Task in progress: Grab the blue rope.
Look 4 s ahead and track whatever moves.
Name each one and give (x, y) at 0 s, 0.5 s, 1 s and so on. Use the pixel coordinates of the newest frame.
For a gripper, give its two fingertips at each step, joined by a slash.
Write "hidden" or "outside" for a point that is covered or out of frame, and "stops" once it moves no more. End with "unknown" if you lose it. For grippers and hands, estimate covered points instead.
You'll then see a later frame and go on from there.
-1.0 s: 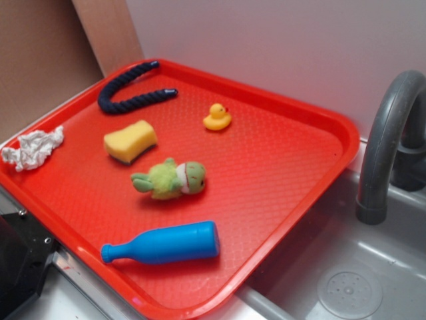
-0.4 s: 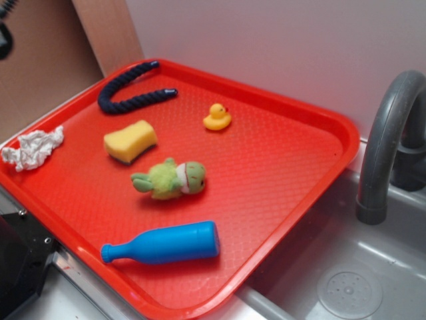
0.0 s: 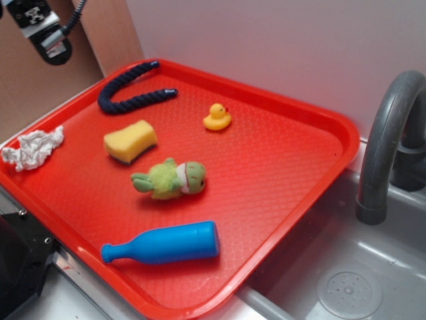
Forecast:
dark blue rope: (132, 90) (132, 90) (132, 90) (132, 90) (130, 90) (126, 93) (120, 104) (107, 88) (82, 60)
black robot gripper: (62, 63)/(0, 17) (91, 77)/(40, 36) (120, 92)/(80, 54) (144, 104)/(115, 73) (148, 110)/(133, 90) (143, 113)/(136, 99) (133, 125)/(126, 111) (126, 90)/(115, 78) (120, 13)/(106, 3)

